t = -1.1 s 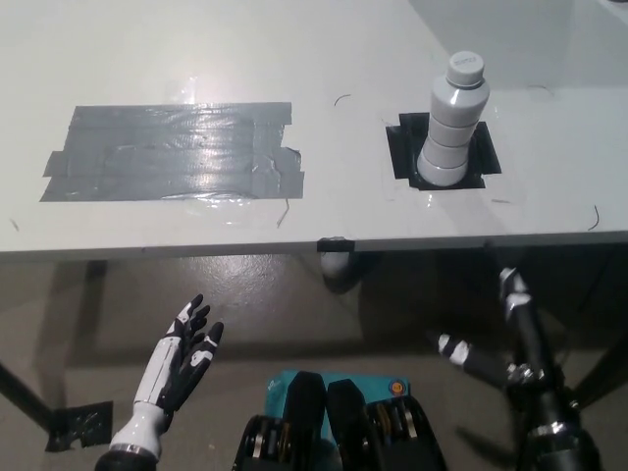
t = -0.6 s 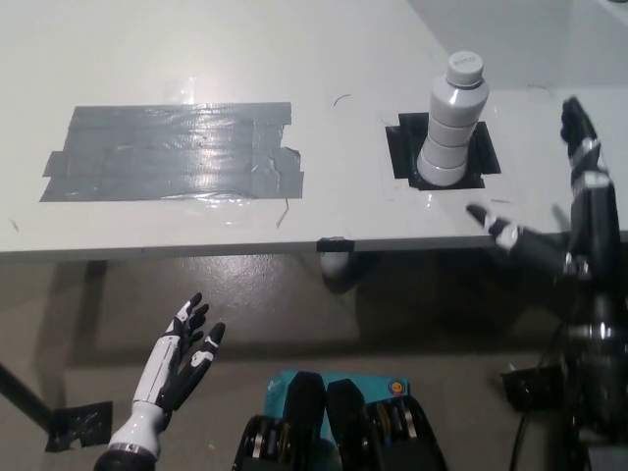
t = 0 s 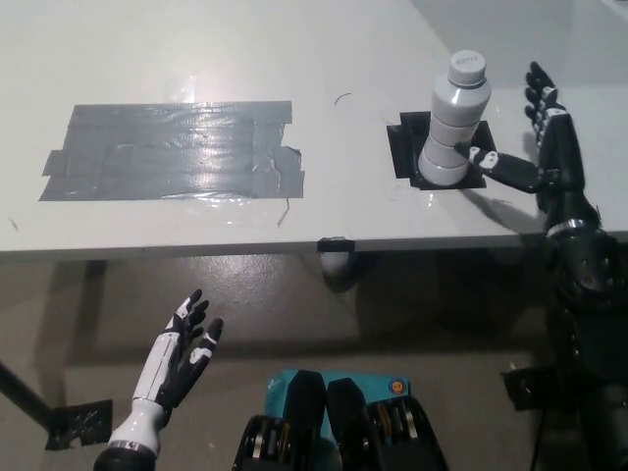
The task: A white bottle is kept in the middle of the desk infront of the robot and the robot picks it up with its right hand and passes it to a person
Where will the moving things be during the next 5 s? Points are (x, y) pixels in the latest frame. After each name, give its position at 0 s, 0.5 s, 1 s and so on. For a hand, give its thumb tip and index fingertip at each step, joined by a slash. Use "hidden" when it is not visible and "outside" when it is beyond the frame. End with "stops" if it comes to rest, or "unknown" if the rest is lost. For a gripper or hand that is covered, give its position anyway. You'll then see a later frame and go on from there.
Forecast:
white plastic bottle: (453, 121) (453, 121) (452, 117) (447, 111) (433, 113) (397, 108) (365, 98) (364, 101) (349, 78) (318, 31) hidden
left robot hand: (219, 320)/(199, 290) (219, 319)/(199, 290) (220, 317)/(200, 286) (221, 311)/(200, 280) (221, 307)/(200, 276) stops
right robot hand: (455, 146)/(534, 63) (431, 153)/(494, 83) (415, 138)/(469, 89) (407, 100)/(458, 77) (395, 94)/(437, 73) (354, 95)/(394, 54) (324, 88)/(359, 41) (321, 96)/(357, 44) (318, 100)/(353, 43) (329, 104)/(364, 34) (366, 120)/(404, 40)

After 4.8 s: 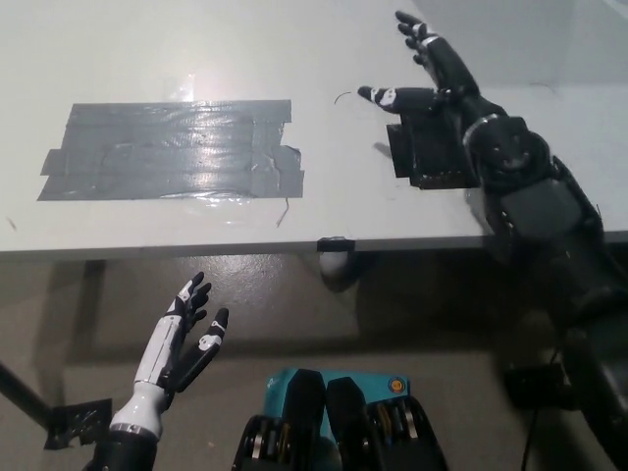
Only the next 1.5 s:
right robot hand: (359, 90)/(396, 13) (381, 181)/(419, 95) (408, 294)/(456, 186) (421, 336)/(470, 227)

